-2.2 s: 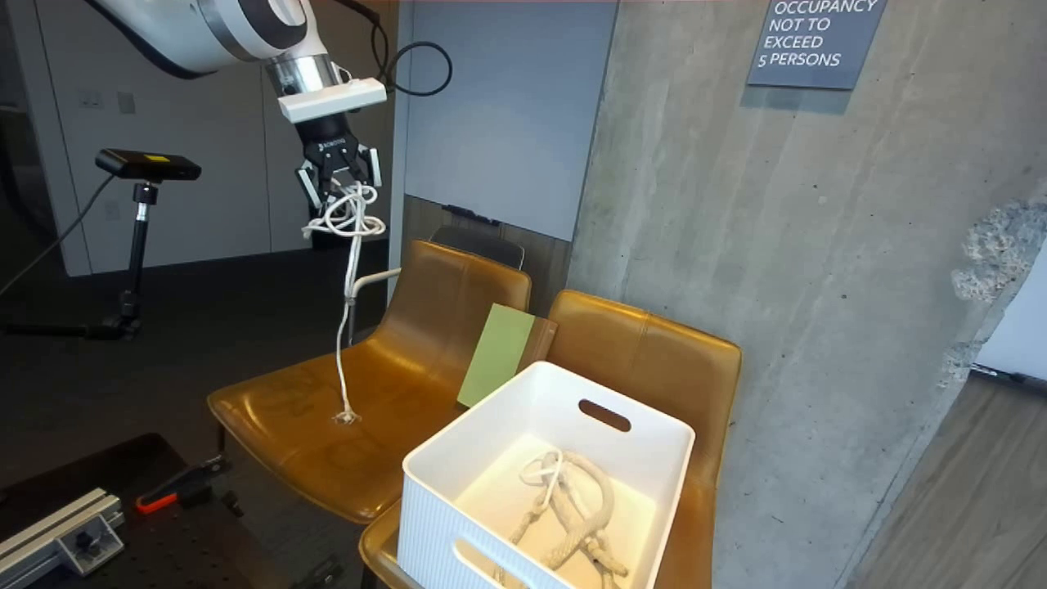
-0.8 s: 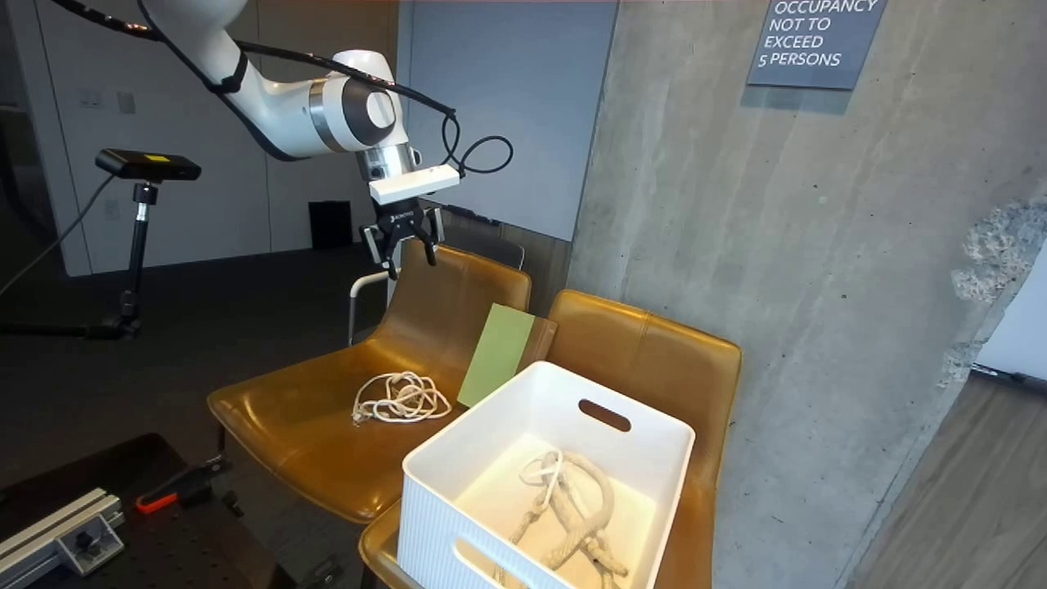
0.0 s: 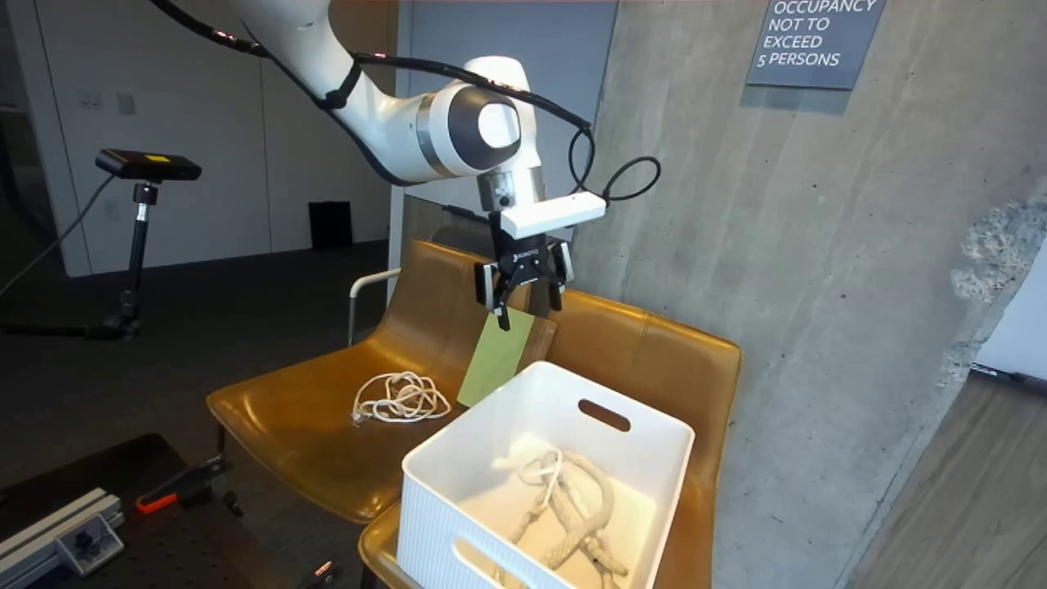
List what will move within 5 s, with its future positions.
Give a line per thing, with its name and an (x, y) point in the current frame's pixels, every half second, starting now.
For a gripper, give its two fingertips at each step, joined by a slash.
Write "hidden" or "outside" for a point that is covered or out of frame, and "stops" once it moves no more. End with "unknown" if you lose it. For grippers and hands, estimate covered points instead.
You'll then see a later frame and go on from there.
short looped thick white rope: (584, 517) (584, 517) (584, 517) (584, 517) (584, 517) (584, 517) (584, 519) (583, 523) (586, 518) (607, 479) (636, 420)
gripper: (554, 309)/(508, 327) (596, 379)/(545, 400) (589, 433)/(540, 454) (624, 451)/(573, 476) (608, 482)/(555, 503) (611, 520)/(556, 541) (603, 536)/(548, 555) (590, 552)/(564, 561) (590, 544)/(581, 547) (622, 492)/(613, 497) (665, 402)/(655, 407)

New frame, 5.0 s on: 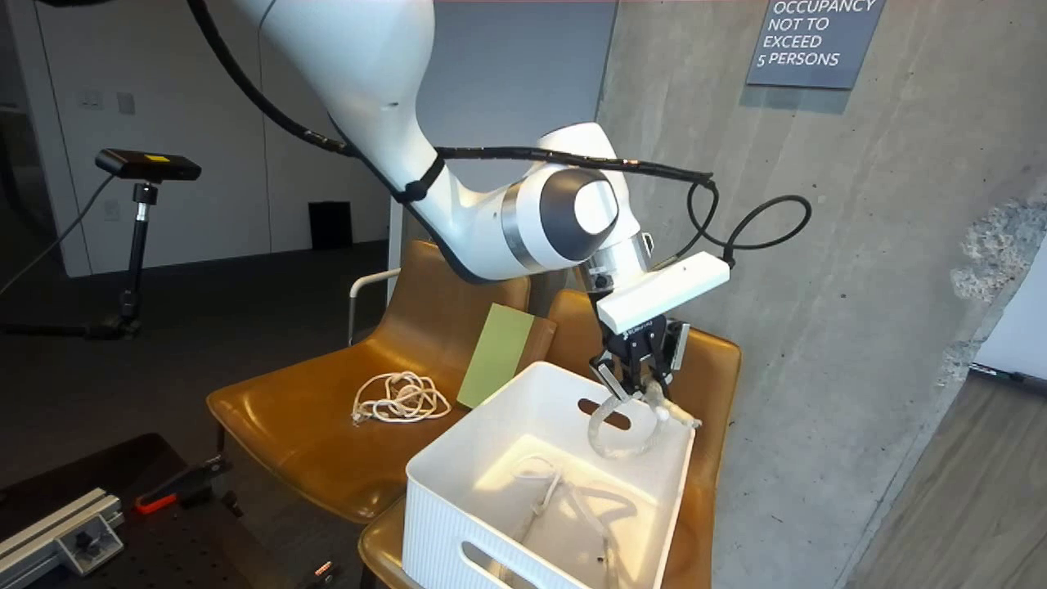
short looped thick white rope: (636, 420) (647, 304) (527, 245) (413, 225) (374, 359) (367, 404) stops
gripper: (665, 402)/(655, 407) (689, 272)/(678, 279) (544, 196)/(534, 202) (431, 197)/(422, 201) (402, 222)/(383, 229) (452, 226)/(406, 240) (508, 267)/(455, 281) (560, 316)/(503, 330) (598, 359)/(541, 373) (612, 391)/(557, 405) (604, 406)/(552, 421)

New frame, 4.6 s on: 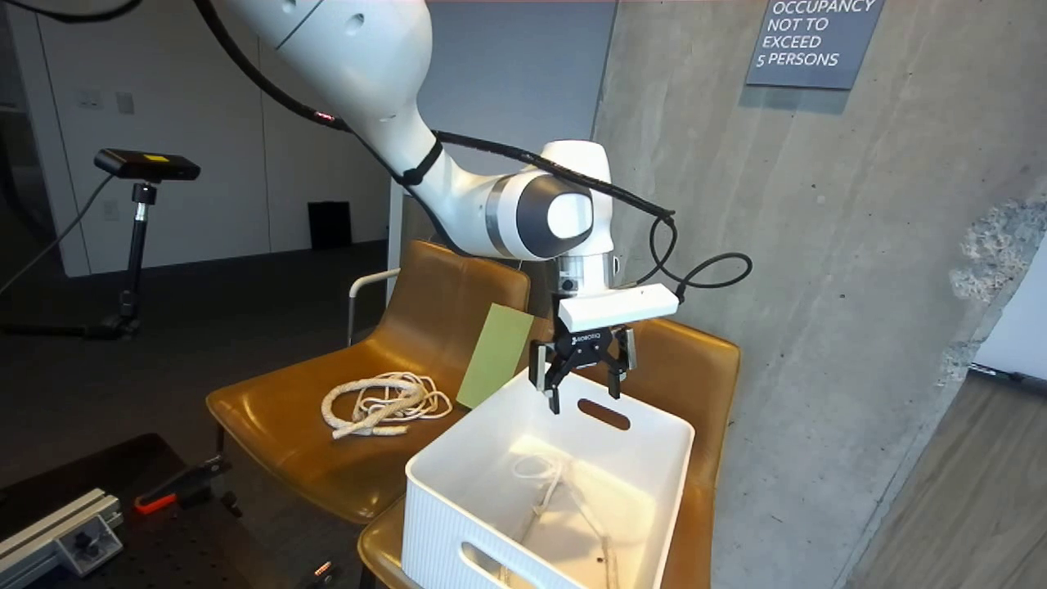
long thick white rope: (561, 550) (561, 550) (561, 550) (561, 550) (561, 550) (562, 550) (565, 552) (570, 553) (585, 549) (598, 527) (577, 435)
gripper: (614, 396)/(559, 411) (598, 412)/(548, 427) (603, 471)/(554, 491) (608, 490)/(560, 510) (599, 519)/(551, 539) (605, 516)/(570, 532) (604, 524)/(596, 528) (611, 531)/(604, 534) (637, 490)/(630, 493) (642, 424)/(634, 428) (590, 302)/(583, 306)

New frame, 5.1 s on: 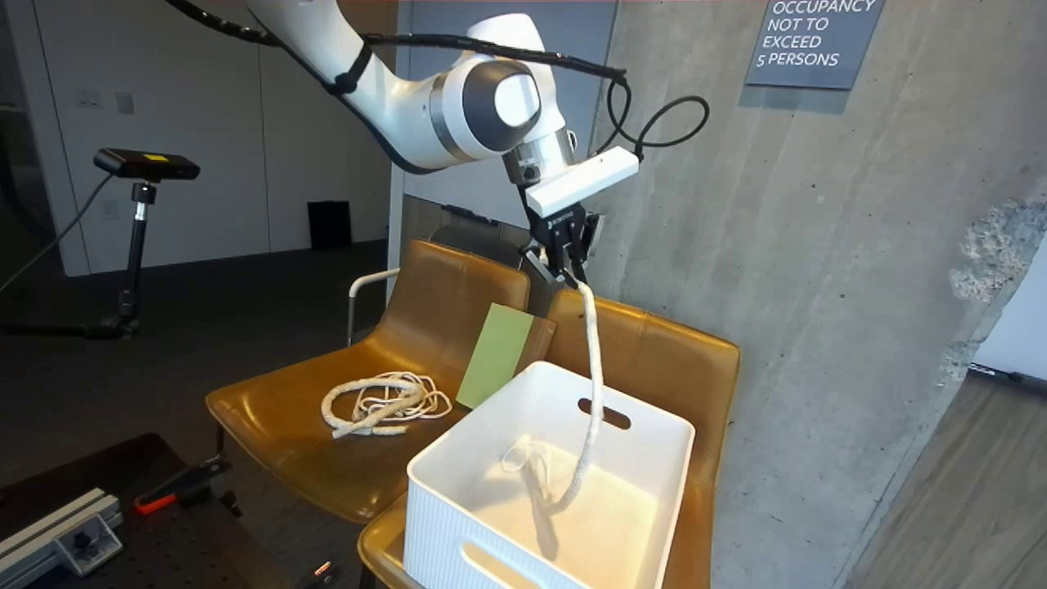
long thick white rope: (574, 422) (531, 338) (513, 283) (512, 263) (492, 255) (423, 277) (355, 299) (324, 320) (320, 339) (315, 359) (344, 381)
short thin white cord: (528, 463) (538, 457) (544, 452) (547, 452) (550, 452) stops
gripper: (583, 285)/(576, 289) (518, 170)/(512, 175) (483, 118)/(478, 123) (481, 92)/(477, 97) (488, 114)/(483, 119) (415, 183)/(409, 186) (326, 150)/(318, 151) (325, 153)/(317, 153) (390, 219)/(382, 220) (370, 246)/(362, 247) (402, 272)/(395, 274)

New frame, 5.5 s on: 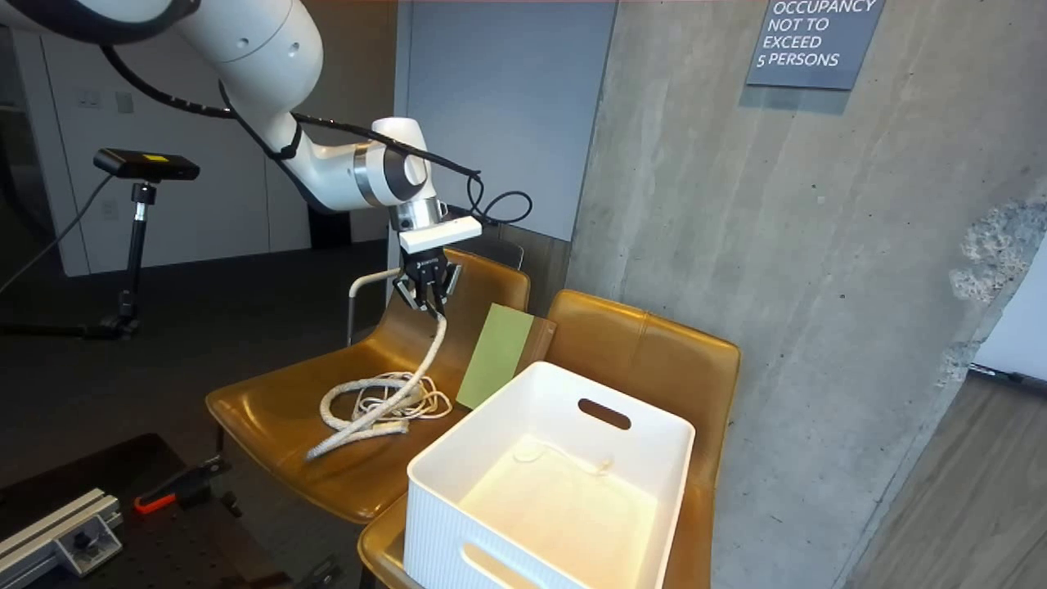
long thick white rope: (383, 404) (381, 425) (367, 429) (347, 440) stops
gripper: (443, 316)/(436, 318) (437, 329)/(431, 331) (396, 334)/(390, 336) (363, 351)/(349, 356) (404, 324)/(366, 335) (456, 312)/(409, 323) (505, 272)/(451, 278) (542, 266)/(484, 273) (541, 266)/(483, 273) (564, 295)/(504, 301) (569, 326)/(512, 334)

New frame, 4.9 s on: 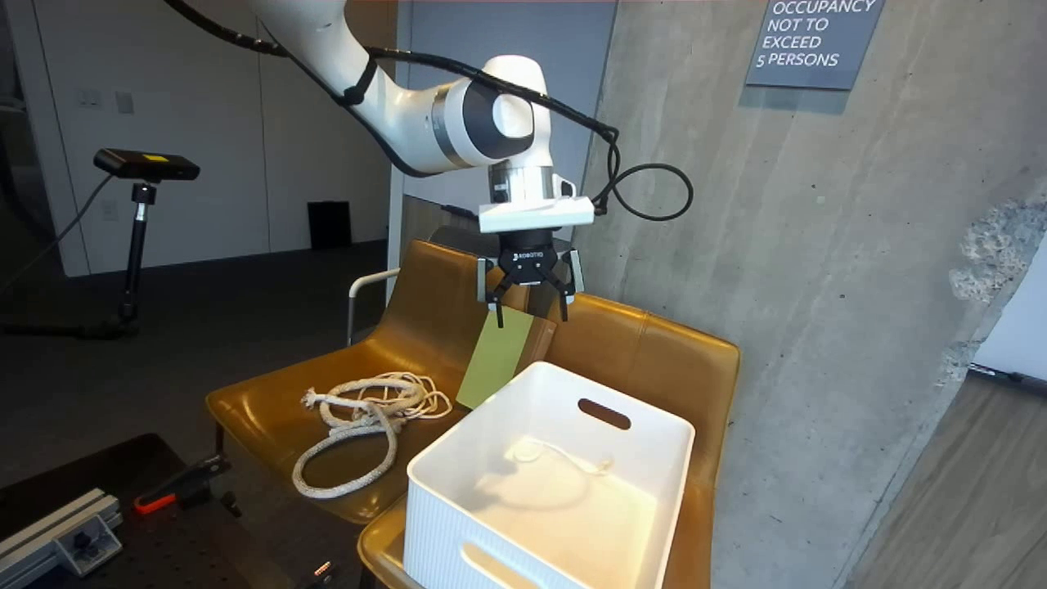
gripper: (564, 320)/(507, 326) (571, 332)/(516, 340) (563, 327)/(511, 332) (563, 324)/(511, 329) (530, 342)/(483, 343) (574, 363)/(526, 361) (608, 402)/(560, 392) (617, 449)/(571, 431) (617, 466)/(572, 448) (621, 479)/(576, 461) (613, 479)/(587, 468)

